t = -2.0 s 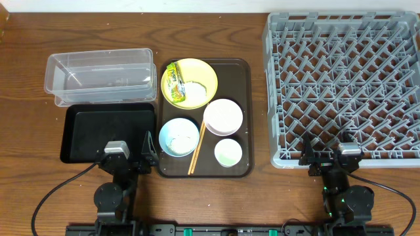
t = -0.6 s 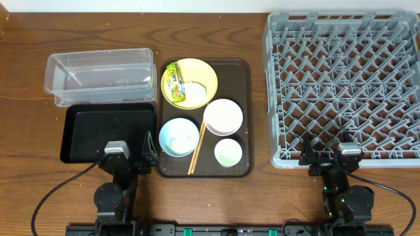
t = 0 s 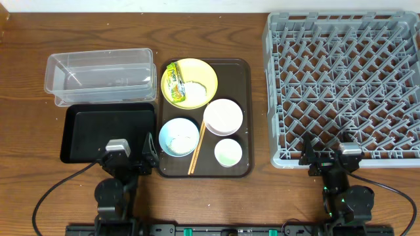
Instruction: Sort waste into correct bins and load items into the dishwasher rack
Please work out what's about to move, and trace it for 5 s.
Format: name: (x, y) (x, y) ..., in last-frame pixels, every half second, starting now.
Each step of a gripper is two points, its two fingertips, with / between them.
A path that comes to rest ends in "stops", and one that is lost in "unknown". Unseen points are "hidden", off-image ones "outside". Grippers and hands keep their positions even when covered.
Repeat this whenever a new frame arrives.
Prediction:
yellow-green snack wrapper: (175, 83) (175, 83) (175, 83) (175, 83) (175, 83) (175, 83) hidden hidden hidden (130, 80) (130, 80)
robot's left gripper: (119, 137)/(150, 135) (118, 129)/(149, 124) (120, 130)/(152, 124) (124, 95)/(155, 90) (165, 74)/(194, 75) (169, 80)/(193, 80) (178, 84)/(180, 84) (174, 66)/(174, 66) (124, 59)/(126, 58) (128, 60)/(139, 55) (179, 78)/(199, 77)
robot's right gripper: (306, 134)/(342, 133) (314, 122)/(352, 124) (311, 112)/(348, 114) (310, 112)/(346, 114) (309, 113)/(345, 115) (308, 116)/(345, 118) stops

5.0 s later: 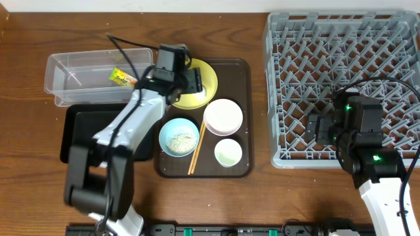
crumpled white tissue: (192, 90) hidden hidden hidden hidden (137, 76) stops
light blue bowl: (178, 137) (178, 137) (178, 137) (178, 137) (178, 137) (178, 137) (174, 131) (167, 121) (152, 120) (136, 120) (124, 117)
white rice: (181, 143) (181, 143) (181, 143) (181, 143) (181, 143) (181, 143) (176, 138) (168, 128) (149, 129) (131, 133) (128, 139)
robot's left gripper: (179, 78)/(199, 77) (189, 91)/(198, 90) (176, 67)/(180, 67) (119, 64)/(133, 58) (137, 88)/(154, 83) (184, 121)/(200, 122) (192, 131)/(194, 132) (189, 121)/(189, 121) (154, 108)/(155, 108) (133, 111)/(133, 111) (115, 108)/(115, 108)

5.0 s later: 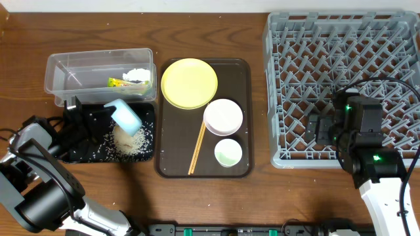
light blue bowl: (124, 117) (124, 116) (123, 122) (122, 116) (129, 112) (152, 116) (175, 132) (178, 136) stops
pale green cup: (228, 153) (228, 153) (228, 153) (228, 153) (228, 153) (228, 153) (228, 153) (228, 153) (226, 146) (223, 129) (219, 112)
robot's left gripper: (115, 108)/(115, 108) (115, 108)/(114, 107) (116, 112)/(116, 111) (113, 106)/(113, 106) (115, 105)/(115, 105) (161, 108)/(161, 107) (192, 132)/(193, 132) (184, 134)/(197, 136) (202, 132)/(215, 136) (214, 150)/(215, 150) (211, 122)/(211, 122)
robot's right gripper: (308, 118)/(344, 120) (308, 118)/(344, 120) (308, 118)/(344, 120) (308, 118)/(344, 120) (308, 118)/(344, 120) (308, 118)/(344, 120) (308, 118)/(344, 120) (308, 118)/(344, 120) (308, 118)/(344, 120) (308, 119)/(344, 121) (306, 110)/(341, 111)

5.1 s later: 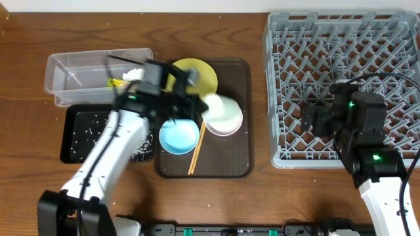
pale green cup: (219, 108) (225, 92) (231, 98) (232, 98) (240, 94) (248, 89) (268, 88) (336, 103) (352, 118) (347, 128) (347, 124)
robot's left gripper: (206, 104)/(206, 104) (215, 97)/(215, 97) (221, 101)/(221, 101) (222, 102)/(223, 102) (225, 104)/(225, 104) (212, 106)/(219, 102) (164, 104)/(174, 101) (157, 102)/(169, 99) (157, 103)/(169, 100) (156, 104)/(169, 100) (155, 106)/(169, 103)
robot's right gripper: (299, 105)/(334, 105) (255, 115)/(269, 99) (237, 118)/(241, 92) (234, 113)/(237, 93) (234, 111)/(237, 95) (235, 104)/(241, 92) (263, 88)/(277, 85) (341, 100)/(362, 106) (353, 114)/(372, 122) (343, 119)/(367, 129) (330, 98)/(354, 107)

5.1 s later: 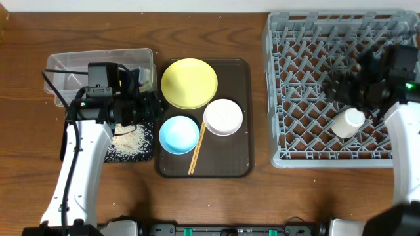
pale pink bowl: (223, 117) (223, 117) (222, 117) (223, 118) (225, 120) (232, 107) (264, 40) (278, 34) (292, 27) (297, 29) (291, 42)
robot's left gripper: (152, 110)/(167, 106) (135, 119)/(154, 114) stops
robot's right gripper: (319, 83)/(343, 89) (240, 93)/(262, 85) (235, 113)/(240, 111) (239, 111)/(241, 111) (241, 113)/(241, 113) (243, 112)/(243, 112) (291, 31)/(291, 31) (335, 2)/(335, 2) (320, 19)/(320, 19) (313, 34)/(313, 34) (306, 53)/(306, 53)

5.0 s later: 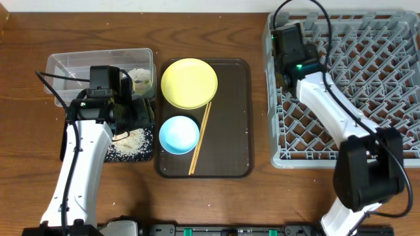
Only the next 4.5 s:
light blue bowl: (178, 135) (178, 135) (178, 135) (183, 136) (219, 78) (314, 14) hidden (325, 25) (315, 30) hidden
pale pink bowl: (291, 42) (284, 52) stops
wooden chopsticks: (200, 138) (200, 138) (200, 138) (207, 139) stops
robot's left gripper: (133, 120)/(152, 114) (132, 122)/(151, 116) (105, 137)/(123, 125) stops
robot's right gripper: (306, 53)/(306, 53) (258, 55)/(268, 53) (198, 115)/(205, 111) (197, 128)/(197, 128) (232, 68)/(232, 68) outside (370, 6)/(370, 6) (353, 22)/(353, 22) (337, 40)/(337, 40) (309, 49)/(322, 47)

